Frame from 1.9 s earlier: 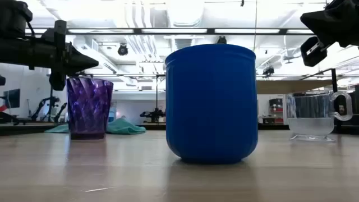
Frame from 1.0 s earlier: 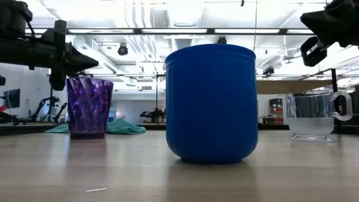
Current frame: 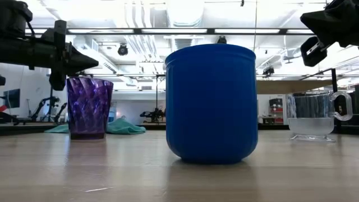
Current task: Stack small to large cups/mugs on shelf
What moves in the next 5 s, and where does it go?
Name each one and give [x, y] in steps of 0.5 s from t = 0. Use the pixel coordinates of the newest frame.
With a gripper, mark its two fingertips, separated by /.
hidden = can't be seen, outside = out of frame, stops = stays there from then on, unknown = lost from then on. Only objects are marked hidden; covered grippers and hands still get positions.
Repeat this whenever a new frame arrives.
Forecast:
robot's left gripper: [97, 68]/[97, 68] [97, 68]/[97, 68] [97, 68]/[97, 68] [98, 52]/[98, 52] [98, 25]/[98, 25] [106, 7]/[106, 7] outside outside stops
robot's right gripper: [302, 18]/[302, 18] [302, 18]/[302, 18] [302, 17]/[302, 17] [301, 2]/[301, 3] outside [285, 9]/[285, 9] [287, 32]/[287, 32] [319, 46]/[319, 48] [310, 70]/[313, 71] [320, 90]/[322, 88] [321, 99]/[326, 98]

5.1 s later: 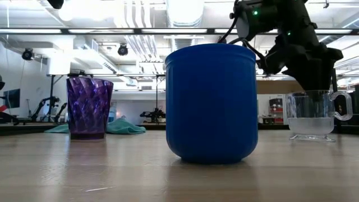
clear glass mug: [315, 116] [310, 102] [305, 87] [298, 70] [286, 55] [286, 57] [287, 57] [288, 58] [288, 59] [291, 65] [290, 65]
robot's right gripper: [317, 102]/[323, 100] [316, 102]/[321, 101] [317, 101]/[317, 101] [299, 56]/[299, 56] [294, 50]/[294, 50] [293, 47]/[293, 47] [294, 49]/[294, 49] [292, 54]/[292, 54] [293, 53]/[293, 53] [298, 59]/[298, 59] [297, 59]/[298, 59]

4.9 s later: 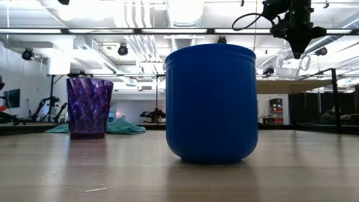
robot's left gripper: outside outside outside outside outside outside outside outside [146, 4]/[146, 4] [152, 28]/[152, 28] outside
robot's right gripper: [297, 59]/[297, 59] [296, 59]/[299, 60] [295, 58]/[298, 58] [275, 23]/[277, 26] outside outside outside outside outside outside outside

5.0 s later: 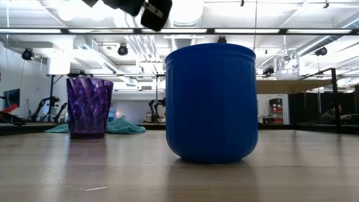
blue mug: [211, 104] [211, 104] [211, 104] [211, 104] [211, 104] [211, 104] [211, 104] [209, 96] [202, 78] [261, 22] [257, 16]
robot's right gripper: outside outside [231, 23]/[245, 35] [222, 49]/[236, 56] [227, 55]/[241, 60] [230, 59]/[245, 64] [238, 71]/[252, 75] [230, 82]/[237, 85] [231, 83]/[231, 83] [270, 21]/[270, 21] outside

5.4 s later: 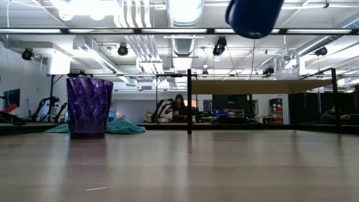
blue mug: [255, 11] [258, 26] [261, 42] [261, 50] [257, 61] [255, 65] stops
robot's left gripper: outside outside outside outside [187, 5]/[187, 5] [186, 9]/[186, 9] stops
robot's right gripper: [266, 10]/[266, 10] [270, 26]/[270, 26] [271, 37]/[271, 37] [270, 46]/[270, 46] [263, 58]/[263, 58] [262, 59]/[262, 59] [262, 60]/[262, 60] [262, 60]/[262, 60] [262, 61]/[263, 61] [262, 62]/[262, 62] [261, 66]/[262, 66]

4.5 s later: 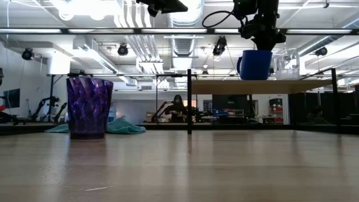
robot's left gripper: [186, 8]/[186, 8] [186, 8]/[186, 8] [186, 9]/[186, 9] [185, 10]/[185, 10] [158, 24]/[158, 24] [143, 20]/[143, 20] [123, 51]/[123, 51] [110, 63]/[110, 63] [103, 67]/[103, 67] [90, 82]/[93, 79] [101, 70]/[105, 66]
robot's right gripper: [262, 62]/[262, 62] [261, 66]/[262, 66] [256, 63]/[259, 64] [250, 41]/[253, 43] [235, 10]/[237, 14] [221, 19]/[222, 23] [236, 45]/[237, 49] [246, 50]/[247, 54] [236, 47]/[237, 51] stops

